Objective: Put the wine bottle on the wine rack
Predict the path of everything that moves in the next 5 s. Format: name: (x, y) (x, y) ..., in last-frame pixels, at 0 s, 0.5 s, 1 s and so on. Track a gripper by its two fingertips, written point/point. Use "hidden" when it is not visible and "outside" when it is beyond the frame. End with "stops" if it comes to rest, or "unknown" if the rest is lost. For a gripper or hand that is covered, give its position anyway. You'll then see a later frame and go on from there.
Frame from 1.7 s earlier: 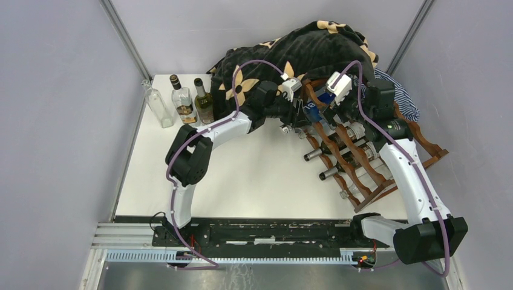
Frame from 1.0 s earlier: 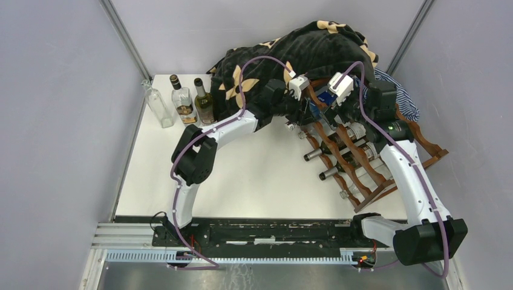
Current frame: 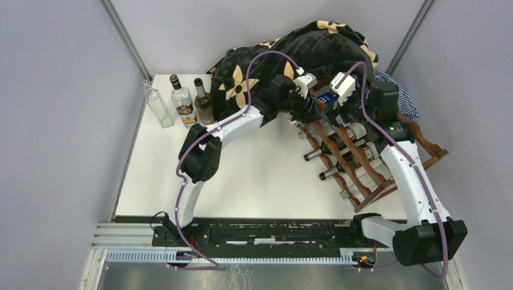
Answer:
robot's left gripper: (311, 111)/(320, 118) (312, 111)/(320, 118) (312, 108)/(322, 117) (309, 102)/(322, 113) (296, 103)/(310, 114) (287, 115)/(287, 115) (286, 127)/(286, 127) (294, 120)/(294, 120) (278, 120)/(281, 122) (213, 83)/(237, 88) (190, 88)/(212, 85)
robot's right gripper: (322, 113)/(339, 93) (323, 113)/(340, 93) (323, 114)/(341, 94) (323, 114)/(341, 94) (321, 117)/(337, 96) (319, 118)/(335, 96) (319, 118)/(335, 96) (320, 118)/(335, 96) (317, 123)/(331, 99) (304, 145)/(304, 117) (287, 158)/(287, 131)

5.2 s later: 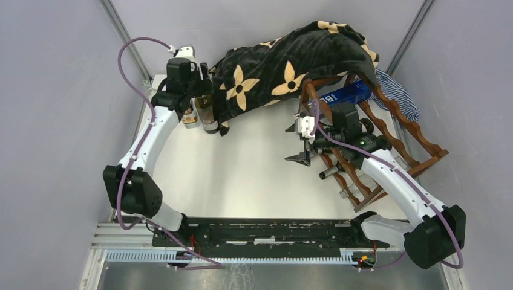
green wine bottle with brown label: (205, 107) (205, 107) (214, 129) (248, 156) (266, 162) (269, 161) (271, 159) (277, 161) (269, 171) stops
robot's left gripper: (192, 87)/(210, 84) (197, 85)/(203, 85) (192, 100)/(199, 100) (221, 136)/(225, 135) (237, 138)/(241, 139) (239, 135)/(242, 137) (239, 135)/(242, 136) (230, 129)/(242, 133) (229, 148)/(244, 152) (247, 174)/(254, 177) (252, 183)/(257, 185)
robot's right gripper: (285, 158)/(286, 131) (285, 160)/(286, 134) (287, 162)/(283, 135) (278, 169)/(274, 142) (272, 175)/(270, 151) (270, 178)/(270, 156) (273, 177)/(272, 155) (280, 178)/(279, 157) (286, 182)/(277, 162) (289, 178)/(279, 158) (290, 175)/(280, 156)

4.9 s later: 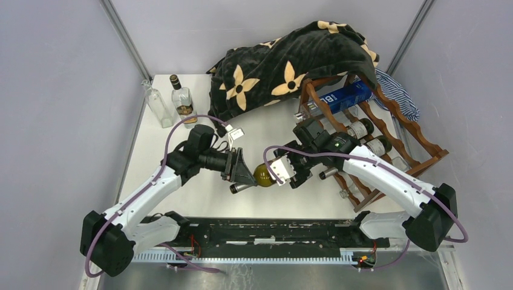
green wine bottle with brown label: (269, 174) (269, 173) (273, 170) (281, 166) (289, 161) (295, 154) (301, 147) (308, 144) (316, 141) (328, 135) (338, 127)
robot's left gripper: (252, 182)/(257, 184) (255, 186)/(257, 186) (252, 185)/(254, 186) (252, 181)/(255, 183) (263, 182)/(267, 186) (273, 169)/(277, 172) (278, 165)/(282, 169) (285, 161)/(289, 165) (294, 157)/(299, 161) (306, 149)/(310, 153) (313, 140)/(317, 145)
robot's right gripper: (290, 176)/(280, 156) (291, 174)/(281, 154) (287, 173)/(276, 148) (292, 149)/(285, 119) (301, 118)/(309, 88) (308, 115)/(319, 87) (311, 114)/(322, 87) (312, 115)/(324, 88) (314, 115)/(326, 89) (317, 115)/(331, 90) (325, 110)/(341, 87)

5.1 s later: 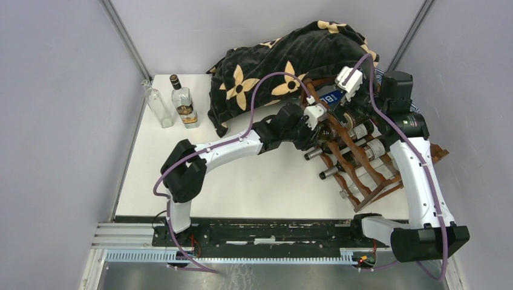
green wine bottle with brown label: (340, 126) (344, 124) (345, 123) (347, 122) (349, 122) stops
robot's left gripper: (313, 139)/(318, 144) (317, 136)/(321, 141) (319, 136)/(322, 141) (322, 134)/(326, 139) (323, 134)/(327, 139) (324, 133)/(328, 138) (324, 133)/(328, 138) (324, 133)/(328, 137) (324, 132)/(329, 137) (326, 130)/(330, 134) (330, 131)/(334, 135)
robot's right gripper: (327, 110)/(343, 86) (331, 107)/(348, 85) (331, 105)/(348, 82) (333, 104)/(351, 82) (336, 103)/(354, 81) (335, 103)/(353, 83) (336, 104)/(355, 83) (341, 110)/(360, 89) (348, 123)/(367, 103) (342, 139)/(355, 124) (342, 137)/(348, 131)

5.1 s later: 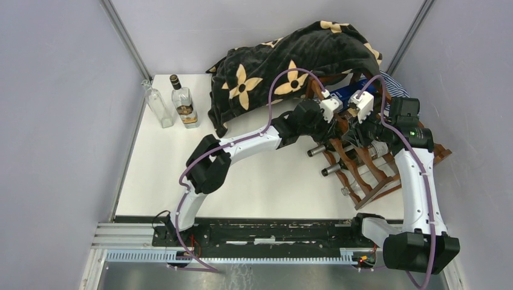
wooden wine rack: (370, 140) (370, 140) (370, 140) (370, 140) (370, 140) (370, 140) (362, 138) (357, 136) stops
robot's left gripper: (330, 131)/(335, 135) (331, 131)/(335, 136) (331, 131)/(336, 136) (335, 126)/(341, 132) (331, 125)/(339, 133) (310, 121)/(320, 130) (266, 135)/(277, 143) (245, 135)/(263, 145) (185, 86)/(207, 81) (169, 86)/(190, 80) (172, 86)/(187, 83)
robot's right gripper: (343, 136)/(348, 131) (343, 135)/(347, 131) (343, 135)/(348, 131) (343, 135)/(348, 131) (343, 136)/(348, 130) (343, 135)/(347, 131) (333, 133)/(337, 129) (320, 135)/(330, 120) (317, 118)/(328, 91) (300, 131)/(304, 104) (299, 135)/(302, 107)

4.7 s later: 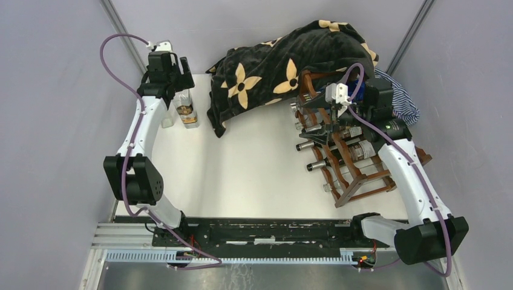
clear bottle with black cap and gold label: (184, 104) (185, 104) (188, 123) (221, 140) (241, 153) (254, 164) (254, 166) (255, 165) (258, 162) stops
robot's left gripper: (169, 85)/(189, 80) (176, 86)/(183, 85) (178, 103)/(185, 102) (207, 122)/(213, 122) (232, 140)/(235, 143) (239, 140)/(241, 145) (244, 141)/(245, 147) (244, 136)/(246, 141) (244, 131)/(246, 136) stops
robot's right gripper: (299, 134)/(302, 106) (299, 135)/(301, 108) (298, 138)/(299, 110) (283, 151)/(279, 122) (267, 170)/(261, 143) (268, 179)/(264, 155) (267, 185)/(262, 162) (264, 181)/(262, 160) (263, 182)/(262, 162) (262, 178)/(261, 164) (263, 178)/(262, 164)

